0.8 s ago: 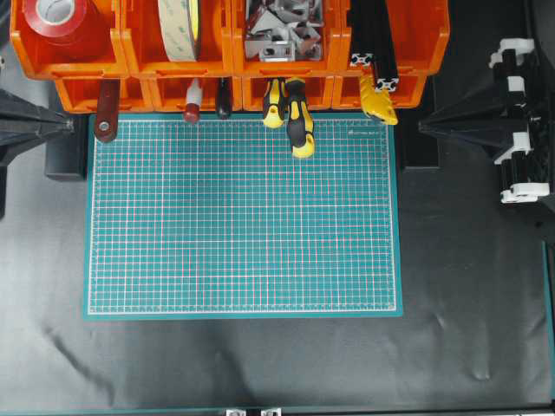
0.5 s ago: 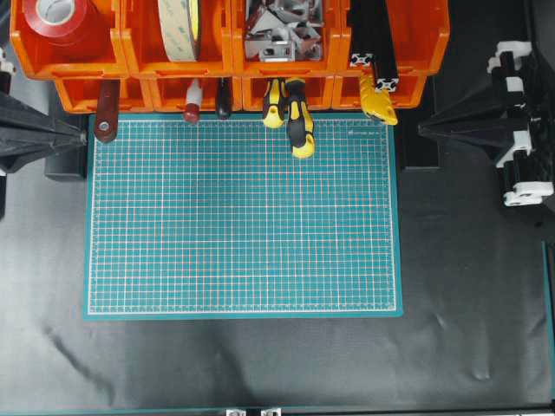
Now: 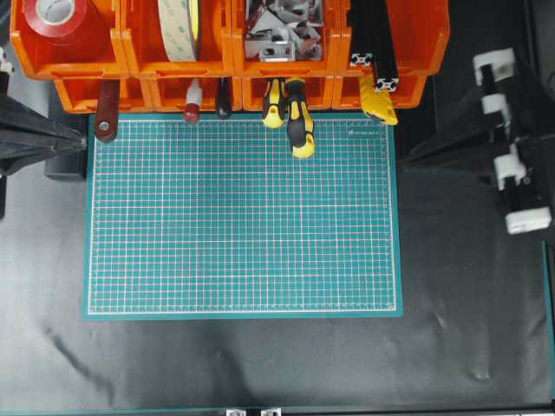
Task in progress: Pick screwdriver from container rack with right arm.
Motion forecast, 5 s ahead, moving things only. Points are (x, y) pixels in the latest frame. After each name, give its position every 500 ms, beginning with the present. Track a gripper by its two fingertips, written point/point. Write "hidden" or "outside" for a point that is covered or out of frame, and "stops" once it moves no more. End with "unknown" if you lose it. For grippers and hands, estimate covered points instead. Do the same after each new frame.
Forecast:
long yellow and black screwdriver: (298, 106) (298, 106) (298, 106) (298, 106) (298, 106) (298, 106) (298, 106) (298, 105) (305, 110) (312, 155) (309, 227)
robot's left gripper: (89, 141)/(88, 148) (92, 144)/(91, 151) (93, 149)/(92, 156) (94, 153)/(92, 160) (101, 160)/(100, 167) (101, 159)/(100, 166) (100, 159)/(99, 166) (99, 158)/(98, 165) (99, 159)/(98, 166) (99, 158)/(98, 165) (90, 156)/(89, 163)
robot's right gripper: (409, 167)/(407, 156) (345, 190)/(343, 179) (333, 184)/(333, 176) (326, 206)/(325, 170) (306, 198)/(301, 155) (297, 162)/(293, 120) (297, 150)/(297, 110) (298, 144)/(299, 117) (305, 147)/(308, 122) (303, 176)/(306, 152) (319, 280)/(317, 265)

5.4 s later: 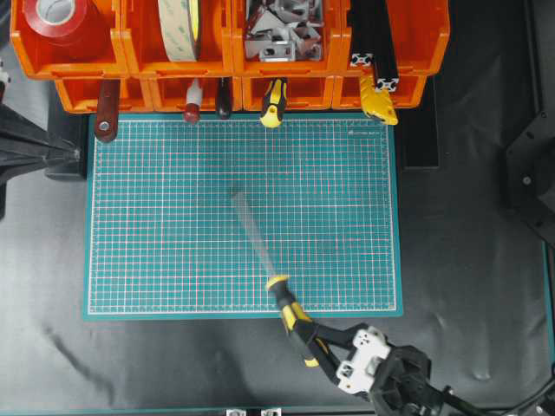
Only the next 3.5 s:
long yellow and black screwdriver: (279, 288) (247, 235) (247, 218) (248, 218) (259, 221) stops
robot's right gripper: (307, 336)/(294, 329) (286, 272)/(267, 261) (279, 250)/(261, 237) (285, 262)/(266, 248) (314, 262)/(282, 237) (317, 248)/(287, 219) (317, 267)/(311, 207) (341, 264)/(346, 189)

